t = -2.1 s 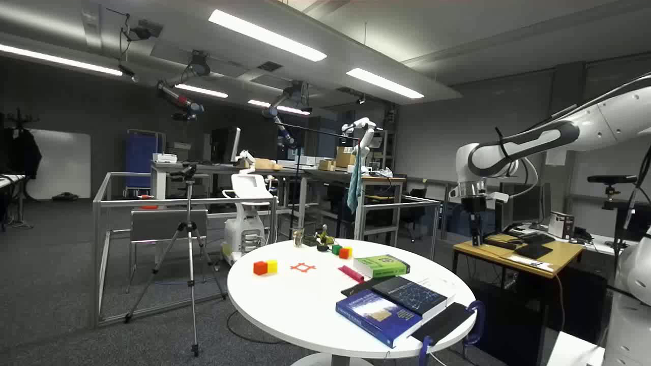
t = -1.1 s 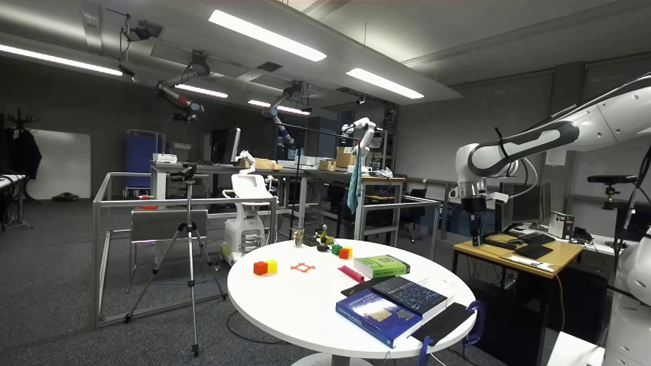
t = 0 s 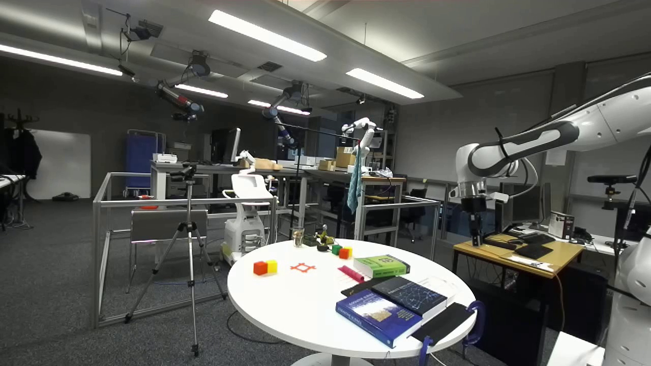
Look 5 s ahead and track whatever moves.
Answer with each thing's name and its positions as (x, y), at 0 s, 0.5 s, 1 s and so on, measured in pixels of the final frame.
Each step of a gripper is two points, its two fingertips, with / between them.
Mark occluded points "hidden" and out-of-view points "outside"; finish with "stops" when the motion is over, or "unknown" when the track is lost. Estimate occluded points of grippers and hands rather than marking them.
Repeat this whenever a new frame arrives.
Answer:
gripper: (478, 245)/(476, 248) (469, 244)/(464, 249) (457, 246)/(448, 255) (455, 251)/(445, 262) (445, 260)/(435, 271) (433, 270)/(423, 283) (425, 279)/(415, 292) (418, 284)/(408, 298) (414, 288)/(404, 302) stops

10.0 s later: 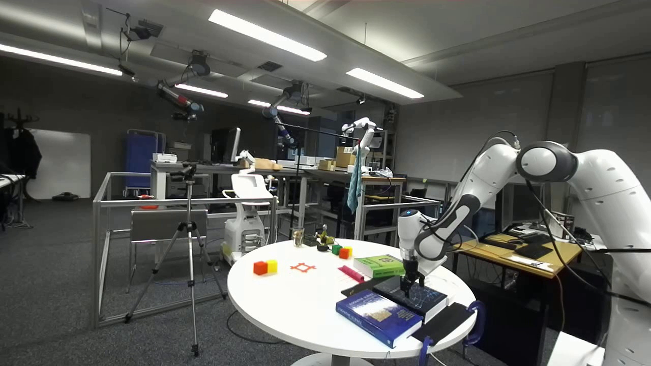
gripper: (421, 287)/(408, 297) (416, 291)/(405, 303) (414, 293)/(404, 306) (412, 293)/(402, 306) (410, 295)/(401, 307) (407, 297)/(398, 311) (404, 292)/(394, 305) (400, 284)/(390, 296) (396, 285)/(384, 296) (392, 286)/(379, 297) (390, 286)/(378, 297)

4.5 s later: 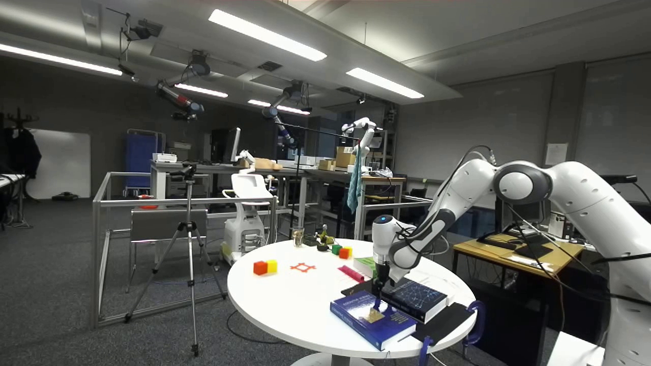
blue hardcover book with gold square: (372, 319) (370, 321) (368, 322) (365, 325) stops
gripper: (392, 286)/(379, 297) (390, 286)/(377, 297) (385, 287)/(373, 299) (381, 288)/(369, 301) (376, 288)/(364, 301) (372, 286)/(360, 299) (376, 279)/(365, 293) (379, 286)/(368, 300) (379, 288)/(368, 303) (377, 289)/(366, 304) (372, 288)/(361, 303)

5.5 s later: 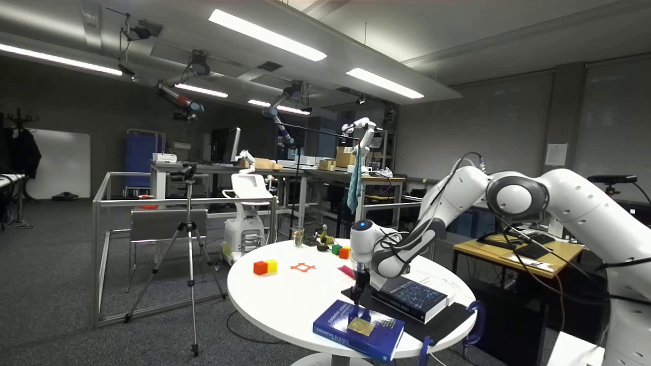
gripper: (368, 289)/(357, 304) (367, 290)/(356, 305) (365, 294)/(354, 309) (364, 297)/(353, 313) (364, 296)/(353, 311) (362, 294)/(351, 309) (363, 293)/(352, 308) (367, 283)/(356, 299) (382, 284)/(373, 303) (391, 286)/(384, 305) (392, 286)/(384, 305)

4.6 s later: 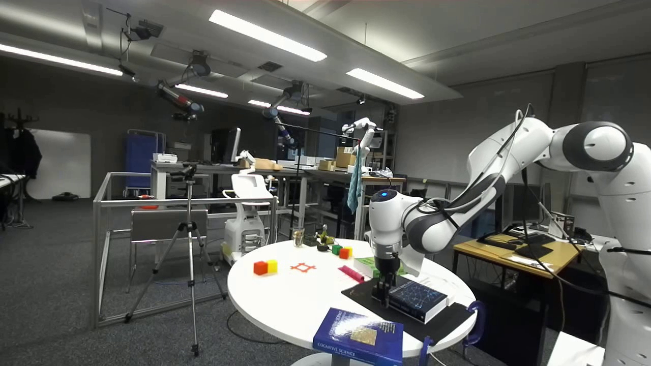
gripper: (391, 286)/(384, 305) (392, 286)/(384, 305) (386, 284)/(377, 304) (385, 292)/(374, 315) (379, 310)/(368, 337) (374, 321)/(366, 353) (374, 324)/(371, 359) (366, 328)/(368, 364) (359, 330)/(361, 365) (360, 337)/outside (357, 338)/outside

